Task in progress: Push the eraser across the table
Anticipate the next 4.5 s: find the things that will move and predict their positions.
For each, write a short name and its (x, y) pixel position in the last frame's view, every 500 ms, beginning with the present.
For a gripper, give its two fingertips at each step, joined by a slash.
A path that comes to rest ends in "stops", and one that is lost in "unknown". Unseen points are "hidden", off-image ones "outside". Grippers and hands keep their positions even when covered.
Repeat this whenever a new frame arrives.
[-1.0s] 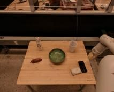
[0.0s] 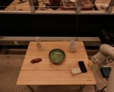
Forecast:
black eraser: (83, 67) (83, 67) (82, 67) (78, 66) (75, 66) (71, 67) (68, 68) (65, 69) (62, 70) (59, 71)
white sponge: (76, 71) (76, 71) (75, 71) (73, 72) (70, 72) (67, 73) (63, 74) (60, 75) (56, 77) (54, 78)
robot's right gripper: (88, 65)/(89, 65) (87, 67)/(88, 67) (85, 67)/(86, 67) (81, 66)/(82, 65) (78, 66)/(79, 65) (75, 66)/(76, 66) (72, 67)/(73, 67) (69, 68)/(69, 68) (66, 69)/(66, 69) (63, 70)/(64, 69)

